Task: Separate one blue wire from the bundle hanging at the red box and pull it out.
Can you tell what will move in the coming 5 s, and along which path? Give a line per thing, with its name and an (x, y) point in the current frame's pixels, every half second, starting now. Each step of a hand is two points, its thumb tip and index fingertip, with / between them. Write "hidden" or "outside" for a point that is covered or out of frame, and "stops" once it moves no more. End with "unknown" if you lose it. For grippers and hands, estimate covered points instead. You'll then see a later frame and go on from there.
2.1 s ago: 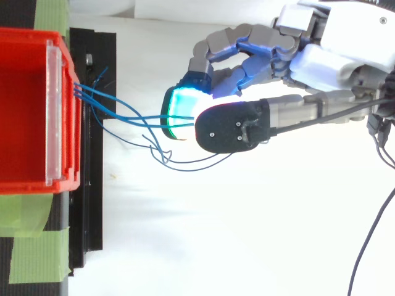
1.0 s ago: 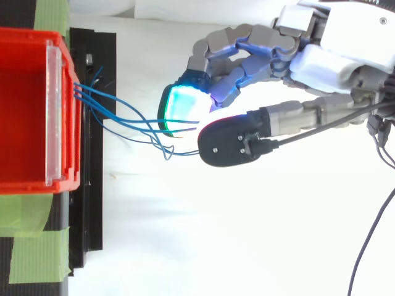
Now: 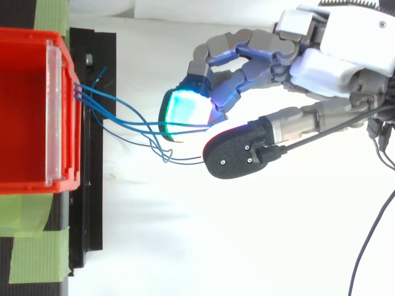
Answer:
blue wire: (174, 124) (174, 129) (174, 130) stops
blue wire: (167, 134) (167, 138) (167, 139) (166, 141) stops
robot hand with tactile fingertips: (203, 155)/(175, 138) (199, 151)/(174, 143) (200, 157)/(174, 145) (203, 165)/(173, 147) (201, 160)/(173, 148) (201, 160)/(173, 148) (200, 160)/(173, 148) (200, 160)/(173, 149) (202, 161)/(173, 149) (202, 163)/(173, 149) (202, 165)/(173, 149)

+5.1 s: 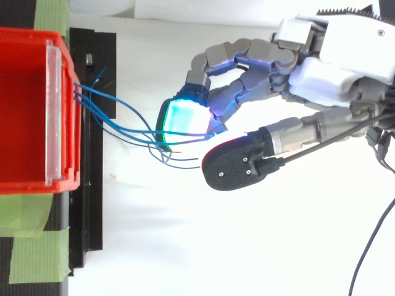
blue wire: (173, 133) (173, 133) (173, 135) (173, 138) (173, 139) (173, 138) (173, 140) (174, 141) (174, 142) stops
blue wire: (166, 144) (166, 144) (166, 145) (165, 148) (166, 149) (166, 149) (167, 150) (167, 152) (166, 153) stops
blue wire: (125, 118) (125, 118) (125, 118) (125, 117) (125, 118) (125, 118) (125, 118) (125, 120) (124, 123) (124, 125) (124, 128)
robot hand with tactile fingertips: (202, 166)/(173, 149) (197, 149)/(173, 149) (196, 147)/(173, 149) (197, 152)/(173, 149) (202, 159)/(173, 149) (205, 167)/(175, 149) (201, 160)/(175, 152) (199, 157)/(175, 153) (200, 158)/(176, 154) stops

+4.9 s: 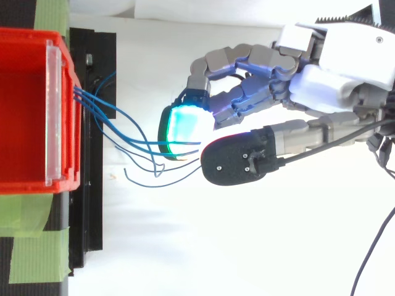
blue wire: (172, 143) (174, 143) (181, 144) (186, 145) (188, 146) (188, 148) (188, 149) (188, 149) (187, 149) (184, 147) (184, 145)
blue wire: (163, 154) (166, 155) (174, 155) (177, 156) (179, 159) (179, 164) (179, 169) (179, 169) (177, 170) (174, 169) (172, 166)
robot hand with tactile fingertips: (201, 160)/(178, 156) (201, 159)/(179, 156) (202, 161)/(180, 156) (203, 166)/(182, 157) (204, 169)/(182, 157) (207, 174)/(188, 160) (209, 175)/(193, 163) (207, 155)/(194, 163) (205, 150)/(194, 164) (204, 151)/(192, 163) (207, 152)/(194, 163)

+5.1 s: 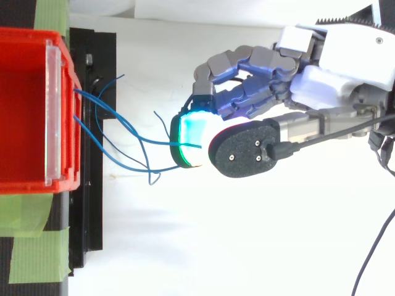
blue wire: (185, 145) (185, 144) (184, 144) (184, 144) (181, 144) (177, 145) (178, 149) (186, 151) (197, 139) (197, 134) (192, 138)
blue wire: (172, 166) (172, 161) (171, 161) (170, 160) (157, 156) (132, 154) (136, 150) (135, 156) stops
robot hand with tactile fingertips: (208, 152)/(194, 163) (209, 160)/(196, 163) (208, 160)/(195, 163) (206, 160)/(194, 163) (207, 161)/(195, 163) (208, 163)/(198, 162) (218, 169)/(212, 164) (235, 179)/(229, 175) (257, 177)/(250, 174) (261, 174)/(250, 172) (259, 179)/(241, 176)

